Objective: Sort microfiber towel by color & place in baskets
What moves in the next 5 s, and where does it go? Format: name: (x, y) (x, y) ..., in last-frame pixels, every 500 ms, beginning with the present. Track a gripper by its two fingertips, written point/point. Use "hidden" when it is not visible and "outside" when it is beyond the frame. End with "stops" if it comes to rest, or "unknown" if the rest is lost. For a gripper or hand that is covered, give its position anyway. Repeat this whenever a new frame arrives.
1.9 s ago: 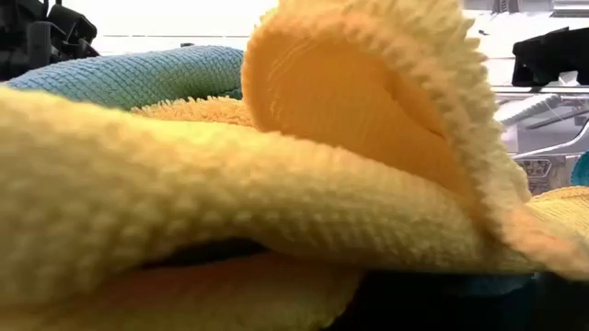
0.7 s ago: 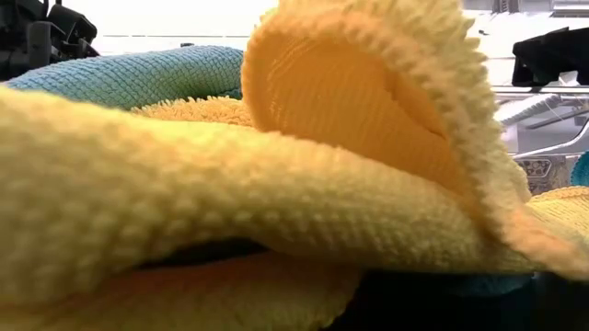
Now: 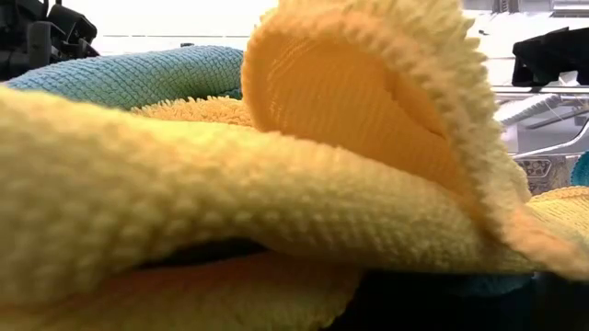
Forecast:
robot's left gripper: (159, 83)/(150, 75) (159, 83)/(150, 75) (159, 83)/(150, 75) (159, 83)/(150, 75) (159, 83)/(150, 75) (159, 83)/(150, 75) (159, 83)/(150, 75) (159, 83)/(150, 75) (159, 83)/(150, 75) (156, 41)/(148, 29) (156, 23)/(158, 14)

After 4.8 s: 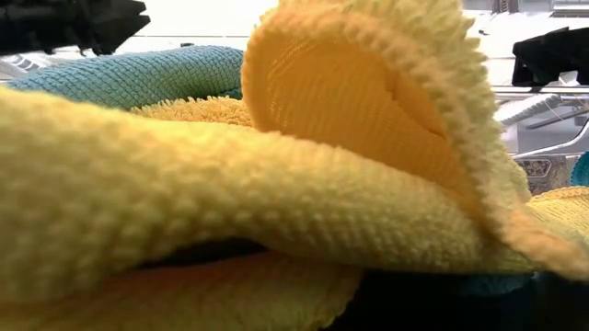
robot's left gripper: (153, 15)/(148, 3) (168, 41)/(175, 37) (173, 110)/(179, 113) (155, 164)/(163, 167) (146, 193)/(152, 194) (152, 167)/(152, 167) (168, 91)/(168, 91) outside outside (78, 19)/(78, 18) (62, 117)/(62, 117)

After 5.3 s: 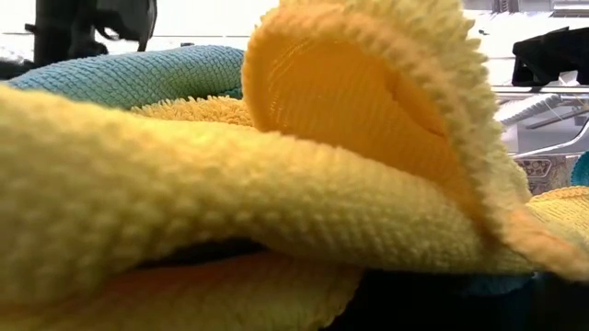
robot's left gripper: (59, 151)/(59, 151) (68, 159)/(68, 159) (65, 154)/(64, 155) (82, 140)/(70, 150) (107, 118)/(98, 110) (94, 92)/(72, 68) (61, 142)/(30, 138) outside outside outside outside

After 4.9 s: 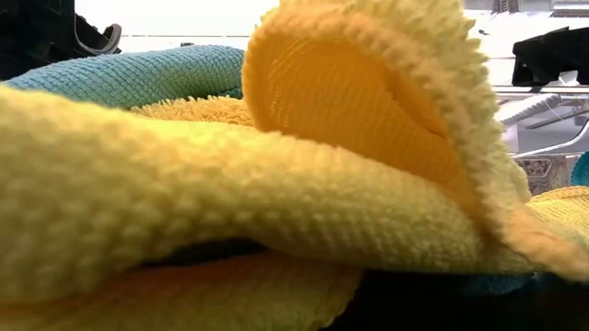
robot's left gripper: outside (53, 81)/outside (164, 37)/(137, 33) (209, 10)/(199, 8) (253, 13)/(253, 8) (265, 86)/(270, 82) (267, 155)/(273, 156) (257, 201)/(264, 201) (244, 212)/(245, 212) (246, 156)/(246, 156) (229, 61)/(228, 60)

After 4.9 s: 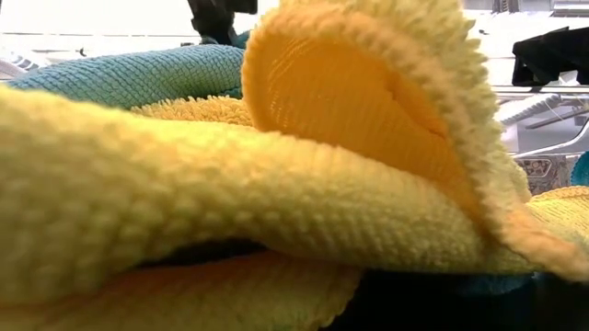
second teal microfiber towel: (245, 72) (252, 68) hidden hidden (212, 61) (156, 50) hidden hidden hidden hidden hidden
robot's left gripper: (232, 71)/(231, 70) (260, 59)/(260, 57) (294, 79)/(295, 77) (295, 75)/(295, 75) (227, 58)/(227, 58) (148, 41)/(147, 40) (65, 93)/(62, 92) (28, 152)/(24, 151) (43, 173)/(16, 169) (84, 129)/(58, 118) (137, 94)/(121, 90)

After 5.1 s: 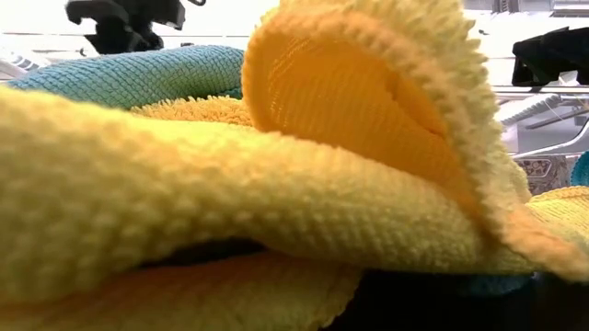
robot's left gripper: (147, 94)/(134, 93) (177, 111)/(179, 111) (189, 121)/(193, 119) (188, 121)/(192, 120) (186, 131)/(192, 131) (170, 167)/(179, 170) (161, 191)/(171, 193) (174, 196)/(175, 196) (205, 156)/(205, 156) (243, 92)/(243, 92) (268, 52)/(268, 52)
robot's right gripper: (540, 41)/(514, 48) (540, 41)/(514, 48) (540, 41)/(514, 48) (540, 41)/(514, 48) (540, 41)/(514, 48) (540, 41)/(514, 48) (540, 41)/(514, 49) (540, 40)/(514, 49) (541, 22)/(514, 35) (517, 2)/(499, 18) outside/(486, 14)

